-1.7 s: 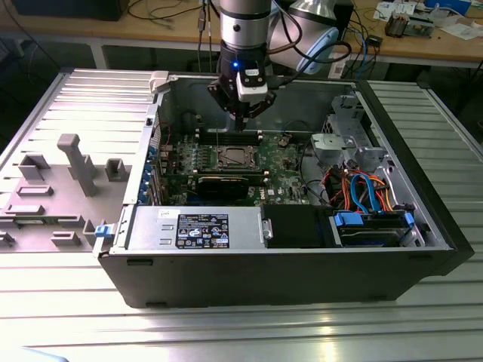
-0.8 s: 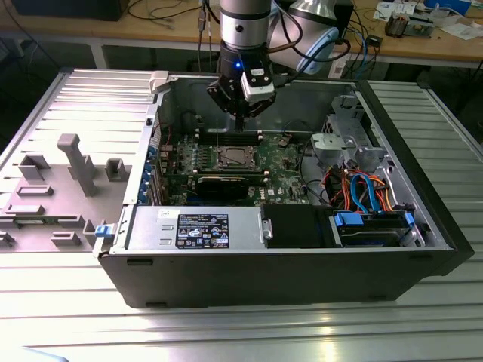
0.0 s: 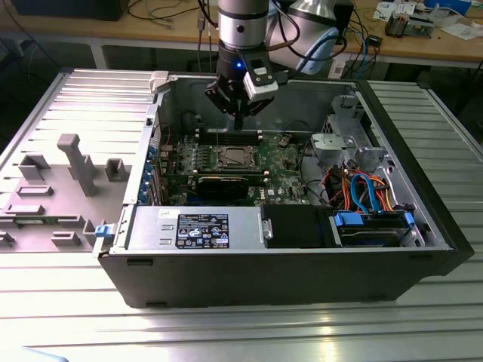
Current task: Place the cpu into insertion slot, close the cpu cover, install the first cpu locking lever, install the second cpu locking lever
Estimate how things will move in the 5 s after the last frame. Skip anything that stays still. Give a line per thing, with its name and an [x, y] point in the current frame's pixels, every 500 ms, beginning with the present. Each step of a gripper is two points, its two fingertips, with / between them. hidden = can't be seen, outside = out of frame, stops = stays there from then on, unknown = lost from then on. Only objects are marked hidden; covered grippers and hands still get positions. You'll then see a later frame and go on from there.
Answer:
gripper: [238, 134]/[238, 134] [232, 134]/[232, 134] [232, 134]/[232, 134] [224, 134]/[224, 134] [219, 135]/[218, 135] [213, 136]/[213, 136] [208, 136]/[208, 136] [208, 133]/[208, 133] [208, 131]/[208, 131] [212, 130]/[212, 130] [213, 131]/[213, 131]

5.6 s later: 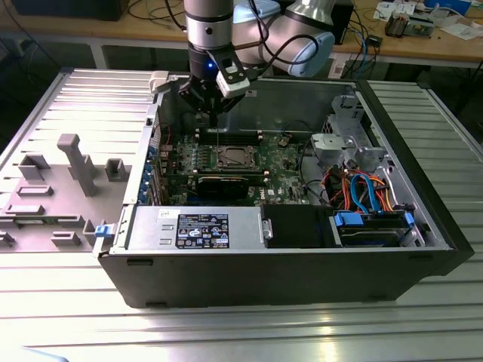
metal CPU locking lever: [218, 133] [232, 139] stops
gripper: [213, 131]/[213, 131] [219, 132]/[219, 132] [221, 133]/[220, 133] [222, 134]/[221, 134] [225, 136]/[224, 136] [227, 137]/[226, 137] [228, 138]/[227, 138] [230, 138]/[229, 138] [231, 138]/[231, 138] stops

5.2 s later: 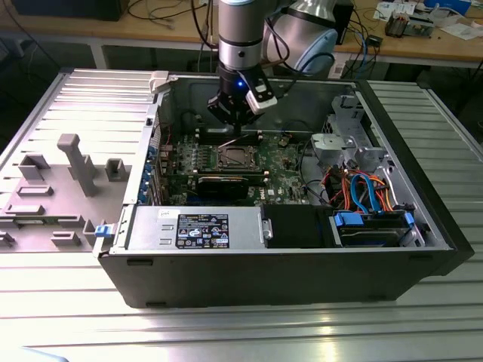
gripper: [237, 139]/[236, 139] [238, 140]/[238, 140] [242, 145]/[242, 145] stops

